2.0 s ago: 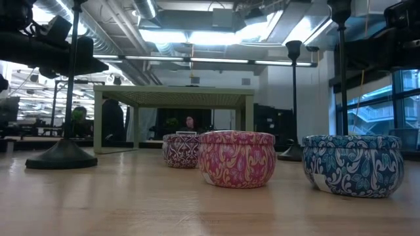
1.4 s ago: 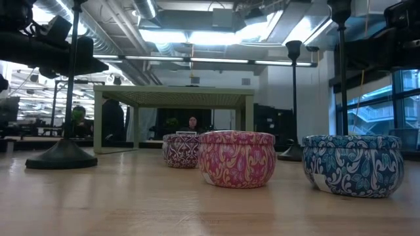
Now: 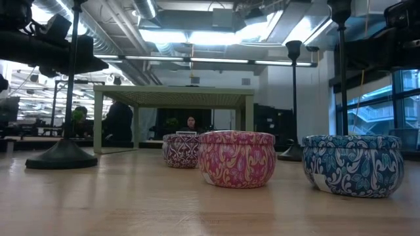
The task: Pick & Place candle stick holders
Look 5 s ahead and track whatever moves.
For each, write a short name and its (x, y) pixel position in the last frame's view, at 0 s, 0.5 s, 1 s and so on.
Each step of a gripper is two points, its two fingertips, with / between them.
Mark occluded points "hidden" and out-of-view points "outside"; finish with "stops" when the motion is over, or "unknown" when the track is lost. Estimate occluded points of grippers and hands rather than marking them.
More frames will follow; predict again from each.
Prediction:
robot's left gripper: (102, 68)/(107, 67) (115, 53)/(115, 49) (112, 29)/(105, 19) (110, 18)/(101, 5) outside (104, 3)/outside outside outside outside outside outside
robot's right gripper: (337, 47)/(335, 48) (337, 47)/(335, 48) (340, 40)/(337, 41) outside outside outside/(318, 9) stops

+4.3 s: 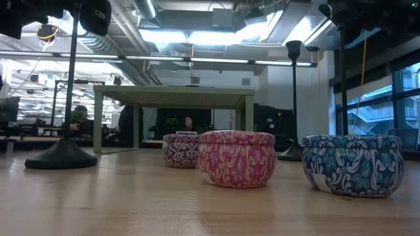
black candlestick holder: (70, 88) (70, 88) (70, 88) (70, 88) (92, 55) (127, 23) (157, 12) (152, 25) (146, 35) (140, 45) (145, 52)
robot's left gripper: outside outside outside (105, 1)/outside outside outside outside outside (167, 20)/(171, 17) (152, 7)/(155, 4) (155, 21)/(158, 18)
robot's right gripper: outside/(319, 7) outside/(318, 8) outside/(318, 9) outside/(318, 9) outside/(318, 11) outside/(316, 13) (323, 1)/(314, 15) outside/(315, 9) stops

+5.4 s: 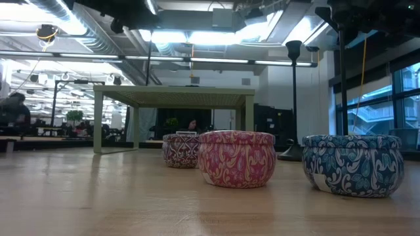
black candlestick holder: (295, 103) (295, 103) (295, 103) (295, 103) (295, 103) (295, 103) (295, 103) (295, 103) (295, 103) (294, 102) (289, 88)
robot's left gripper: (157, 26)/(160, 23) (159, 26)/(163, 23) (158, 27)/(164, 22) (149, 18)/(156, 12) outside outside outside outside stops
robot's right gripper: outside/(315, 10) outside/(315, 10) outside/(315, 10) outside/(315, 10) outside/(315, 10) outside/(315, 11) (306, 27)/(302, 37) (297, 43)/(295, 53) (290, 50)/(288, 60) (289, 51)/(287, 57) (289, 33)/(287, 38)

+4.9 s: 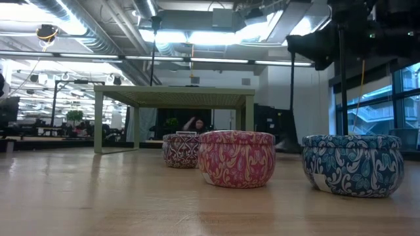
black candlestick holder: (291, 96) (290, 62) (255, 35) (214, 29) (191, 47) (186, 55) stops
robot's right gripper: (289, 40)/(287, 44) (279, 21)/(280, 26) outside outside (186, 10)/(189, 14) (185, 17)/(187, 22) (183, 21)/(186, 26) (182, 21)/(186, 26) (182, 23)/(185, 28) (181, 21)/(187, 29) (186, 14)/(192, 24)

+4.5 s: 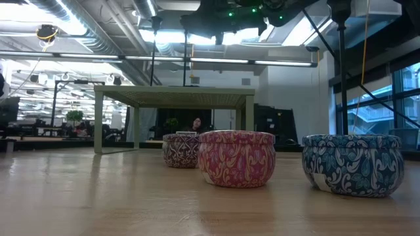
black candlestick holder: (344, 87) (344, 87) (344, 87) (344, 87) (344, 87) (344, 87) (344, 87) (344, 84) (345, 79) (284, 30) (249, 26)
robot's right gripper: (181, 21)/(187, 29) (186, 14)/(192, 24) outside/(215, 4) outside outside outside/(319, 22) (348, 10)/(323, 37) (344, 15)/(323, 36) (339, 6)/(326, 20) outside outside

